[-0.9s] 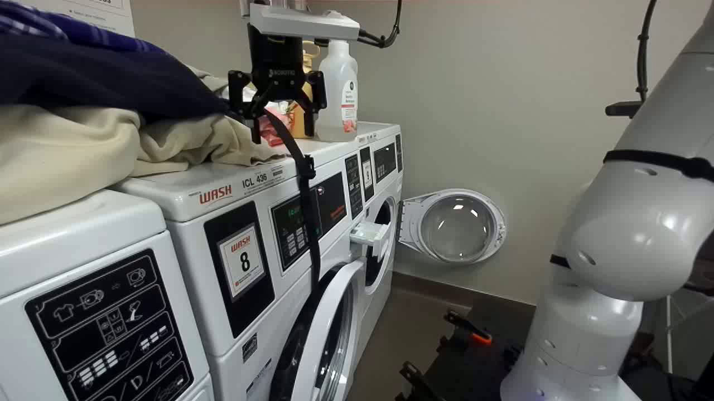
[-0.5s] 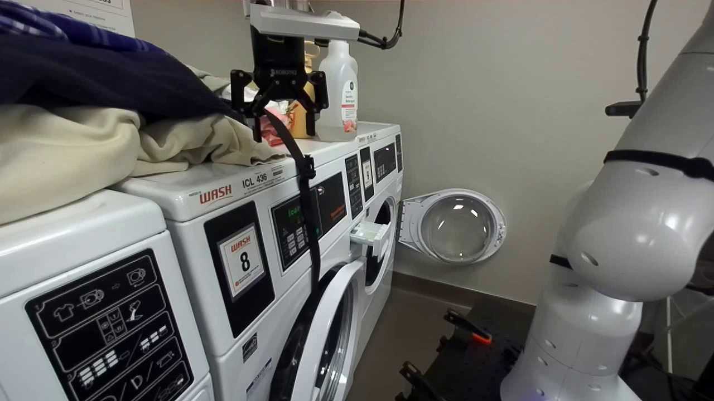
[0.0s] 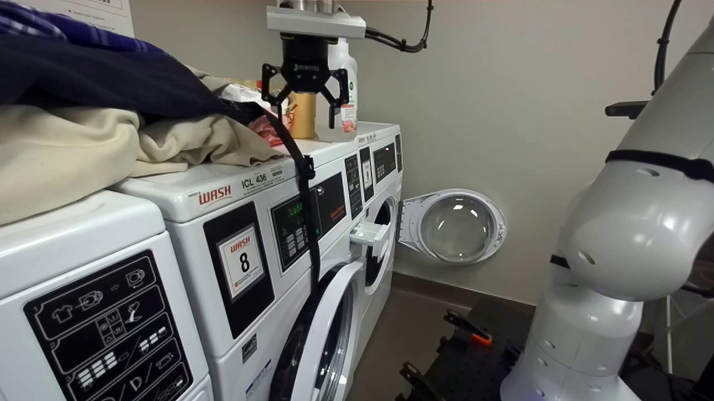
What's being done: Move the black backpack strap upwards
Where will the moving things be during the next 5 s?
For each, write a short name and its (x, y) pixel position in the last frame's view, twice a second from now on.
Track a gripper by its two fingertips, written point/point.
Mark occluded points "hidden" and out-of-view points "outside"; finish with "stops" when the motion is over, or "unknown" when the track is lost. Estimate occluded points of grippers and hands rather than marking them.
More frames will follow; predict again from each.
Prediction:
black backpack strap: (302, 170) (302, 170) (302, 170) (302, 170) (302, 169) (302, 165) (302, 161) (288, 135) (262, 113) (250, 103) (259, 111)
gripper: (329, 128)/(283, 127) (348, 150)/(306, 147) (345, 161)/(310, 152) (323, 161)/(302, 145) (314, 159)/(308, 150) (315, 166)/(313, 164) (312, 158)/(311, 156) (294, 101)/(294, 99) (246, 63)/(246, 62) (226, 50)/(228, 50) (261, 43)/(263, 42)

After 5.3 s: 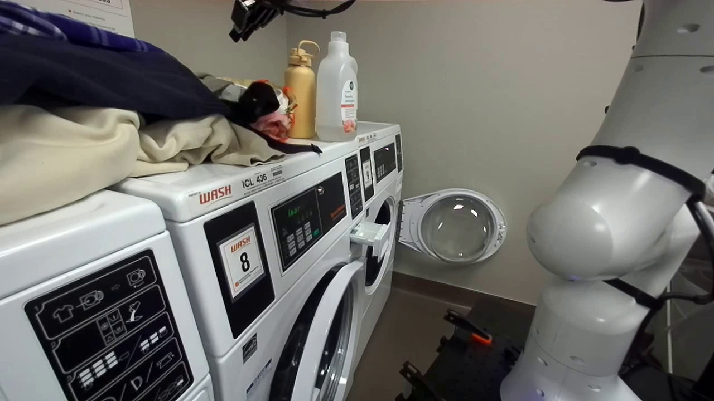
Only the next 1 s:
black backpack strap: (263, 116) (267, 135) (268, 136)
gripper: (236, 38)/(244, 37) (198, 30)/(217, 20) (205, 46)/(210, 25)

